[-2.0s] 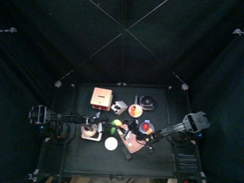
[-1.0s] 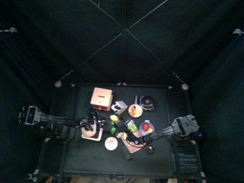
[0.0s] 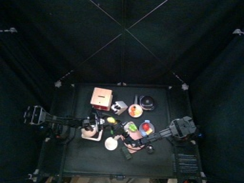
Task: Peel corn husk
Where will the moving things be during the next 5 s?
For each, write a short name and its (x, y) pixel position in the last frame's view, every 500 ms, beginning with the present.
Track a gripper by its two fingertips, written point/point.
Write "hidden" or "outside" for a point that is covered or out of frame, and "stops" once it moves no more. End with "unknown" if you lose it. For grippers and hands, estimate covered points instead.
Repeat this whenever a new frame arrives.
yellow toy corn cob: (111, 120) (111, 120) (111, 120) (109, 121) (107, 127) (101, 138) (103, 141) stops
green corn husk piece: (112, 121) (112, 121) (112, 121) (111, 121) (108, 128) (103, 138) (104, 141) stops
robot's left gripper: (112, 117)/(112, 124) (112, 117)/(112, 123) (112, 117)/(112, 123) (111, 118)/(111, 124) (108, 125)/(107, 133) (104, 136)/(101, 144) (105, 140)/(101, 147) stops
robot's right gripper: (110, 126)/(115, 121) (110, 126)/(115, 121) (109, 130)/(116, 122) (114, 131)/(119, 123) (113, 140)/(117, 131) (110, 144)/(112, 134) (107, 146)/(108, 136) (107, 148)/(108, 138) (107, 146)/(108, 138) (107, 144)/(108, 139) (108, 138)/(108, 138)

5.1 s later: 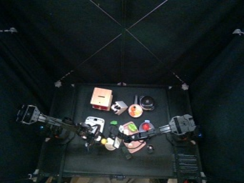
robot's right gripper: (108, 136)/(108, 136) (112, 136)/(112, 136) (111, 142)/(112, 133) (108, 146)/(109, 136) (106, 148)/(107, 138) (105, 148)/(105, 140) (105, 144)/(106, 140) (106, 139)/(106, 138) (106, 138)/(106, 137) (106, 136)/(106, 136) (106, 135)/(106, 135)

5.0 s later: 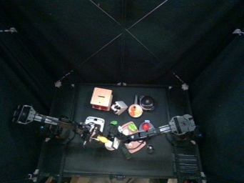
yellow toy corn cob: (103, 139) (100, 142) (98, 139) (99, 127) (100, 124) stops
green corn husk piece: (104, 138) (101, 141) (98, 139) (100, 127) (101, 124) stops
robot's left gripper: (104, 139)/(100, 147) (103, 140)/(99, 147) (99, 134)/(95, 143) (100, 120)/(98, 128) (102, 121)/(100, 128) stops
robot's right gripper: (106, 135)/(106, 135) (107, 129)/(107, 129) (110, 131)/(111, 130) (108, 135)/(109, 131) (109, 130)/(113, 123) (108, 129)/(112, 122) (106, 129)/(109, 122) (105, 128)/(108, 121) (105, 128)/(108, 122) (105, 127)/(108, 121) (105, 126)/(108, 121)

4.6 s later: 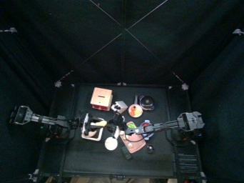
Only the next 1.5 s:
green corn husk piece: (102, 125) (101, 122) (100, 120) (99, 119)
robot's right gripper: (105, 127)/(108, 121) (105, 125)/(107, 121) (105, 120)/(105, 119) (106, 120)/(107, 119)

